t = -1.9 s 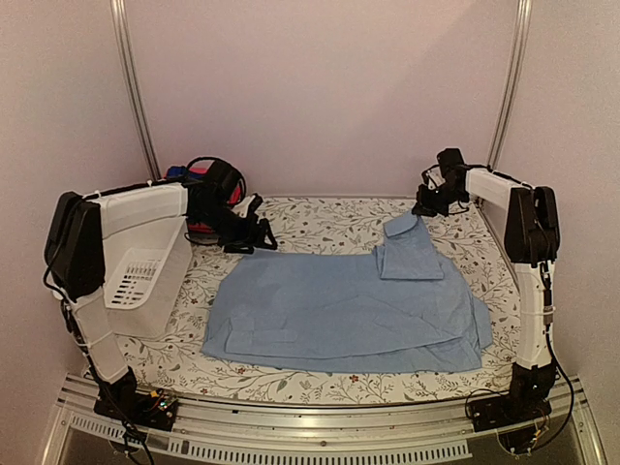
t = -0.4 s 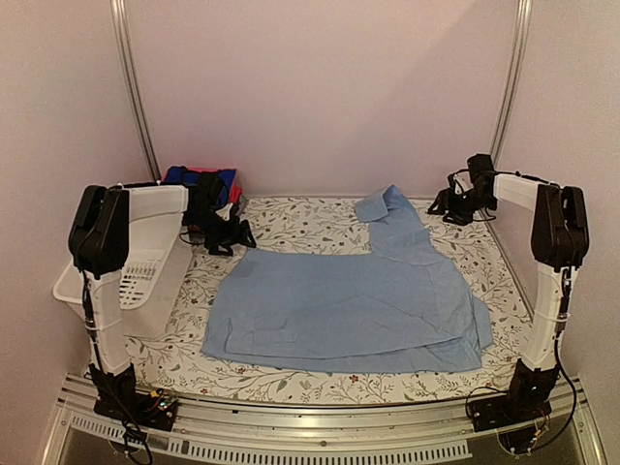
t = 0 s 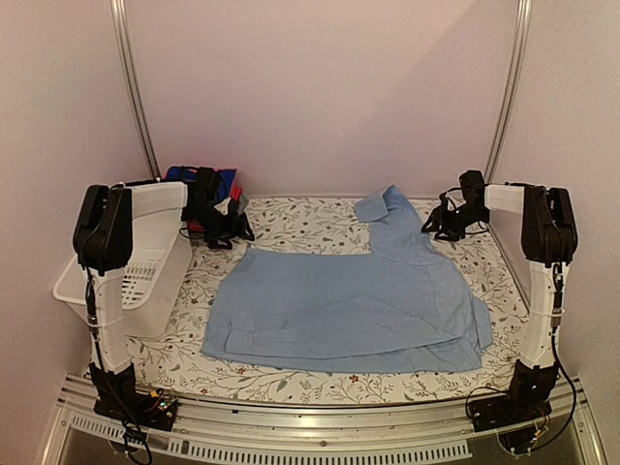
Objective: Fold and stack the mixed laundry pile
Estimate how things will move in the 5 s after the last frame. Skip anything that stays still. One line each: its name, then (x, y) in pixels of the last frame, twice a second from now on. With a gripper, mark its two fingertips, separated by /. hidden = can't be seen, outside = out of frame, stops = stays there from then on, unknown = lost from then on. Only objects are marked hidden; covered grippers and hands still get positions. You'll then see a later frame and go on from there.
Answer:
light blue button-up shirt: (355, 299) (355, 299) (355, 299) (356, 295) (356, 293) (356, 293) (354, 294) (351, 300) (350, 309) (351, 313) (351, 314)
robot's left gripper: (232, 247)/(253, 239) (232, 247)/(254, 238) (233, 245)/(251, 238) (240, 251)/(253, 246) (247, 248)/(253, 245) (252, 246)/(252, 246) (245, 232)/(245, 232) (237, 245)/(237, 245) (232, 273)/(232, 273) (229, 288)/(230, 288) (221, 279)/(234, 279)
robot's right gripper: (422, 230)/(434, 237) (419, 229)/(427, 234) (419, 226)/(420, 227) (421, 215)/(421, 215) (419, 214)/(419, 215) (419, 215)/(420, 216) (426, 210)/(426, 210) (434, 223)/(435, 223) (444, 256)/(445, 256) (437, 298)/(437, 298) (439, 302)/(445, 305)

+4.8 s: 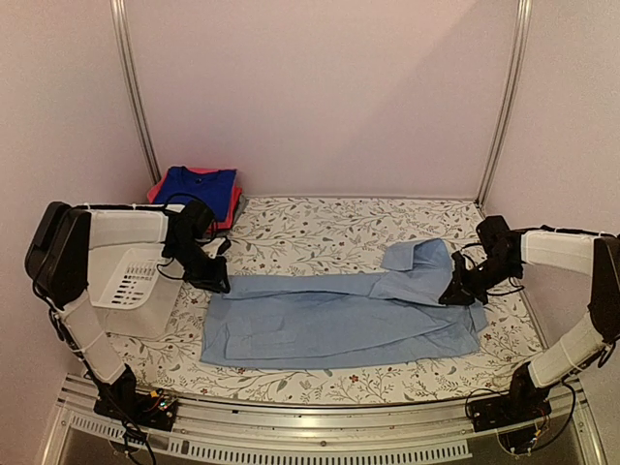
robot's left gripper: (222, 291)/(229, 291) (241, 253)/(254, 253) (271, 291)/(279, 294) (255, 301)/(270, 307) (260, 259)/(287, 267) (254, 232)/(286, 238) (273, 182)/(304, 200) (342, 204)/(359, 243) (362, 202)/(369, 219) (369, 216)/(369, 217) (373, 226)/(373, 226)
robot's right gripper: (440, 302)/(440, 302) (437, 268)/(449, 275) (407, 292)/(418, 296) (414, 304)/(427, 310) (421, 225)/(436, 235) (402, 266)/(413, 271) (393, 215)/(394, 216) (387, 216)/(387, 217) (379, 222)/(379, 223) (375, 219)/(375, 226) (423, 157)/(419, 168)

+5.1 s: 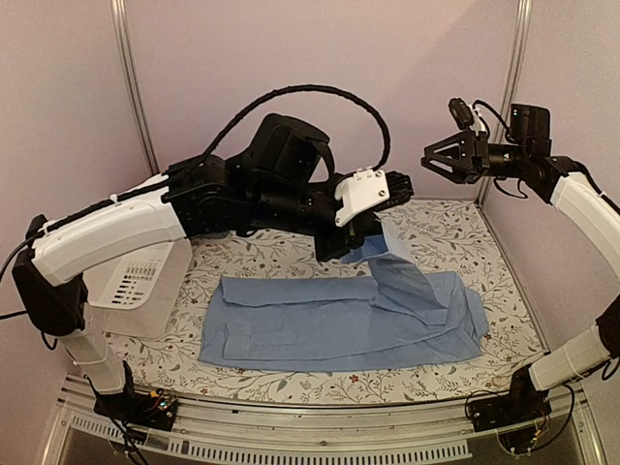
light blue button-up shirt: (349, 316) (347, 321) (346, 319) (343, 318) (344, 321) (345, 323) (344, 320) (332, 292) (326, 279) (327, 283) (354, 305)
robot's left gripper: (383, 231)/(383, 231) (407, 280)/(407, 280) (371, 257)/(371, 257) (279, 278)/(279, 278) (245, 297)/(246, 297) (218, 276)/(244, 268) (241, 265)/(275, 265) (227, 243)/(262, 241) (252, 262)/(280, 267) (265, 292)/(278, 295) (289, 298)/(314, 304)
robot's right gripper: (424, 154)/(421, 163) (391, 232)/(395, 237) (384, 285)/(393, 291) (402, 269)/(414, 276) (404, 275)/(417, 282) (407, 257)/(420, 263) (400, 315)/(414, 319) (383, 250)/(395, 252) (380, 221)/(394, 223) (397, 261)/(410, 267) (397, 266)/(409, 271)

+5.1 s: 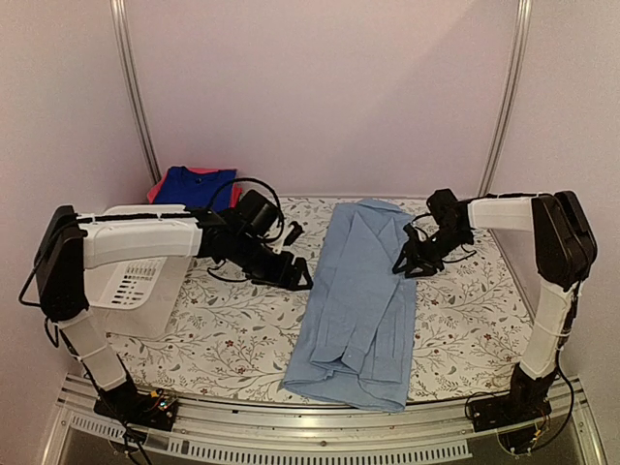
light blue button-up shirt: (357, 308) (347, 294) (342, 286) (341, 285) (341, 285) (341, 284) (342, 276) (344, 254) (345, 242) stops
robot's left gripper: (286, 285)/(312, 289) (271, 274)/(295, 271) (261, 266)/(289, 261) (261, 322)/(282, 317) (270, 351)/(284, 346) (280, 358)/(288, 356) (301, 333)/(301, 333) (302, 279)/(302, 279) (303, 232)/(303, 232) (303, 236)/(309, 233) (271, 214)/(292, 205)
robot's right gripper: (393, 272)/(404, 277) (373, 278)/(381, 281) (365, 259)/(377, 263) (387, 298)/(400, 304) (391, 353)/(403, 358) (383, 363)/(389, 366) (381, 341)/(381, 341) (386, 286)/(387, 287) (387, 240)/(387, 241) (380, 242)/(386, 246) (395, 211)/(409, 222)

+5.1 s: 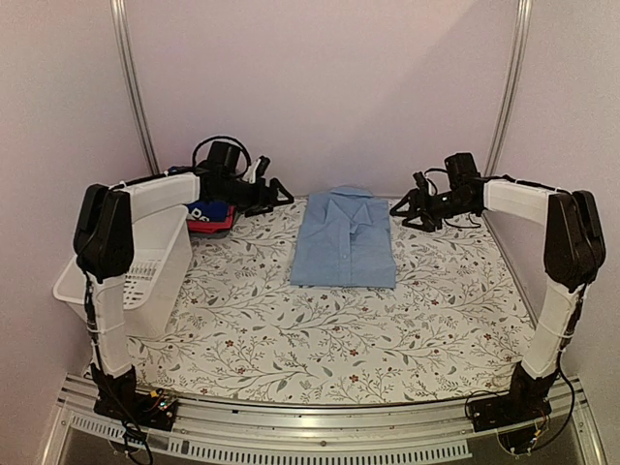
light blue button-up shirt: (344, 240) (345, 244) (349, 254) stops
robot's left gripper: (274, 210)/(294, 202) (325, 256)/(340, 244) (306, 293)/(320, 278) (329, 274)/(343, 261) (311, 303)/(325, 289) (315, 273)/(330, 262) (317, 281)/(333, 269) (309, 271)/(326, 259) (274, 244)/(290, 230) stops
robot's right gripper: (389, 214)/(400, 224) (350, 256)/(357, 270) (363, 285)/(369, 300) (349, 268)/(355, 286) (360, 291)/(367, 310) (366, 243)/(369, 248) (355, 246)/(360, 256) (354, 236)/(358, 248) (361, 226)/(365, 240) (348, 235)/(354, 246) (349, 245)/(353, 252)

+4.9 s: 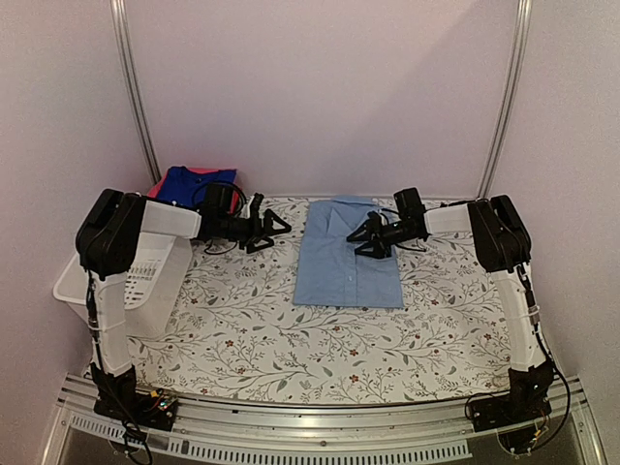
robot's left gripper: (274, 243)/(291, 229) (275, 241)/(292, 227) (291, 230)/(309, 219) (319, 244)/(333, 235) (320, 240)/(335, 228) (310, 238)/(327, 226) (288, 247)/(308, 234) (302, 253)/(321, 242) (296, 290)/(316, 281) (277, 308)/(294, 299) (289, 312)/(299, 305)
robot's right gripper: (348, 241)/(355, 253) (351, 246)/(352, 246) (361, 247)/(361, 248) (361, 246)/(362, 246) (361, 250)/(361, 250) (358, 245)/(362, 249) (360, 225)/(369, 235) (332, 258)/(340, 267) (347, 284)/(354, 292) (405, 298)/(414, 306) (402, 302)/(408, 308)

